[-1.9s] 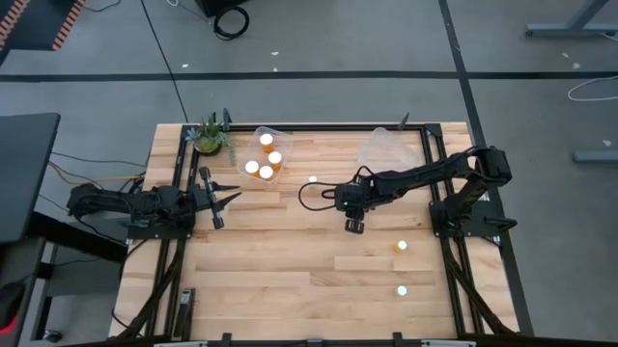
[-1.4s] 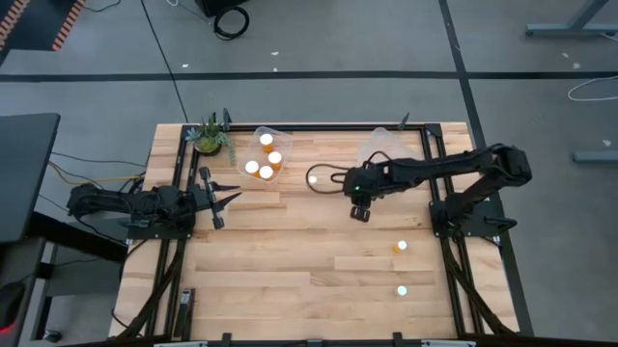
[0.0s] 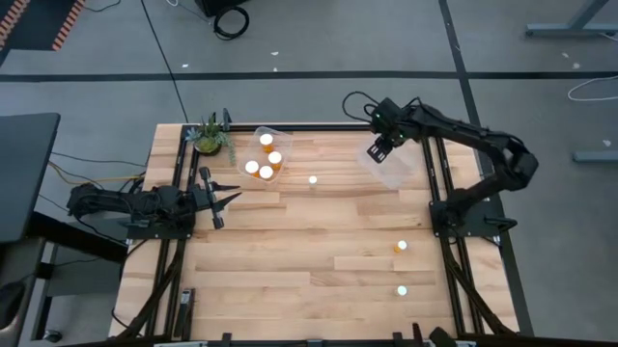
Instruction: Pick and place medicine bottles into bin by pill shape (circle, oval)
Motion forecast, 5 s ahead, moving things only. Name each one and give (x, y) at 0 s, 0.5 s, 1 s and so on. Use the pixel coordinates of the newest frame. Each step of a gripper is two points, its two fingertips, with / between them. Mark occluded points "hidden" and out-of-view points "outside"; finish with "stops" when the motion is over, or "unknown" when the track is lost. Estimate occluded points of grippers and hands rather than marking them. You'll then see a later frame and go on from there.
robot's right gripper: (380, 147)/(385, 142) (376, 148)/(381, 143) (374, 148)/(379, 144) (373, 149)/(378, 145) (372, 149)/(380, 141) (362, 151)/(370, 142) (337, 159)/(343, 148) (309, 184)/(312, 171) (306, 187)/(308, 175) (310, 186)/(312, 175) (312, 183)/(313, 177)

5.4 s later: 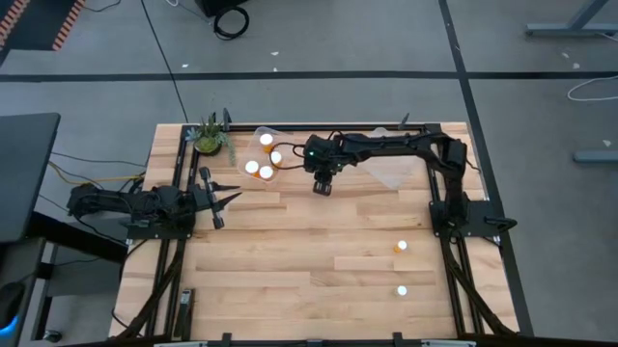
robot's right gripper: (317, 178)/(319, 171) (328, 174)/(330, 167) (350, 166)/(352, 159) (366, 157)/(369, 150) (369, 154)/(373, 148) (370, 151)/(375, 146) (369, 156)/(373, 151) (369, 156)/(373, 151) (368, 158)/(373, 153) (373, 163)/(377, 158) (373, 163)/(377, 159)

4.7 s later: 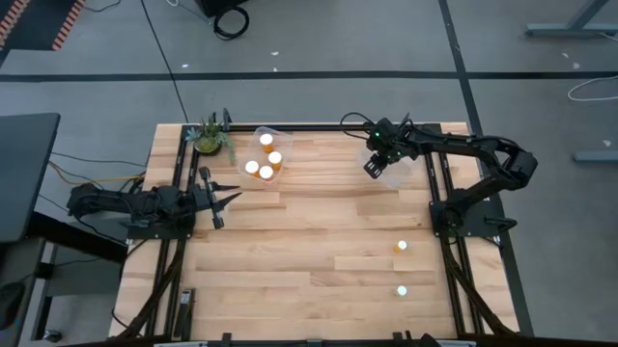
robot's right gripper: (372, 163)/(377, 158) (374, 165)/(379, 161) (374, 165)/(379, 161) (372, 165)/(378, 159) (369, 160)/(377, 153) (363, 163)/(370, 155) (356, 197)/(360, 187) (361, 233)/(365, 222) (378, 239)/(384, 229) (385, 243)/(393, 231) (391, 246)/(400, 234)

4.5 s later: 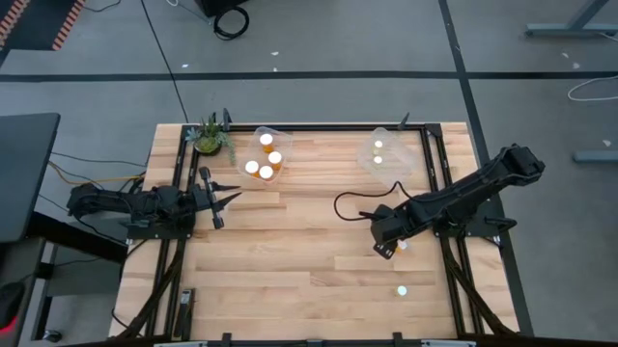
robot's right gripper: (385, 243)/(393, 231) (391, 246)/(400, 234) (394, 252)/(404, 240) (397, 254)/(405, 244) (400, 253)/(405, 248) (400, 253)/(404, 248) (399, 231)/(404, 225) (397, 196)/(402, 190) (393, 165)/(397, 159) (397, 154)/(401, 149) (394, 161)/(398, 156)

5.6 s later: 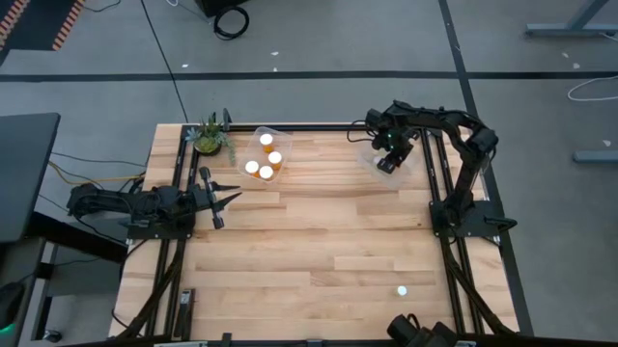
orange pill bottle with white cap: hidden (393, 160) hidden hidden (385, 154) stops
robot's right gripper: (397, 168)/(402, 162) (392, 165)/(398, 157) (387, 167)/(393, 159) (387, 162)/(392, 157) (387, 155)/(390, 152) (388, 166)/(393, 160) (389, 163)/(394, 158) (392, 161)/(396, 156) (387, 167)/(391, 162) (387, 166)/(391, 162) (393, 166)/(397, 161)

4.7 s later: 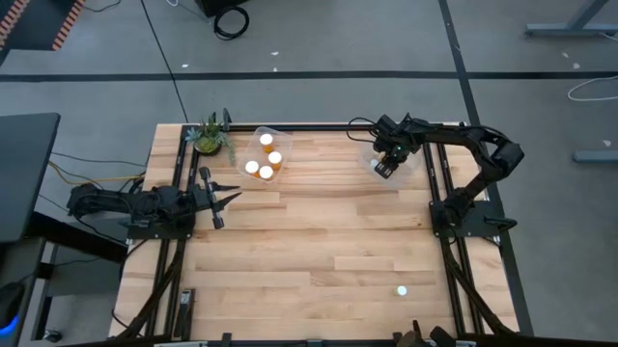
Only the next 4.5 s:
orange pill bottle with white cap: (383, 157) (383, 150) (363, 149) (349, 166) (342, 177) (337, 184) (332, 189) (325, 187) stops
robot's left gripper: (240, 187)/(241, 192) (240, 187)/(241, 192) (240, 187)/(241, 192) (240, 187)/(241, 192) (238, 184)/(239, 188) (251, 177)/(252, 180) (276, 174)/(278, 182) (302, 176)/(303, 190) (315, 178)/(316, 191) (321, 181)/(321, 195)
robot's right gripper: (388, 166)/(392, 162) (391, 161)/(395, 157) (363, 156)/(367, 150) (348, 175)/(351, 168) (345, 185)/(347, 178) (340, 189)/(342, 182) (331, 197)/(332, 189) (322, 193)/(324, 185) (318, 195)/(320, 187) (317, 195)/(318, 187)

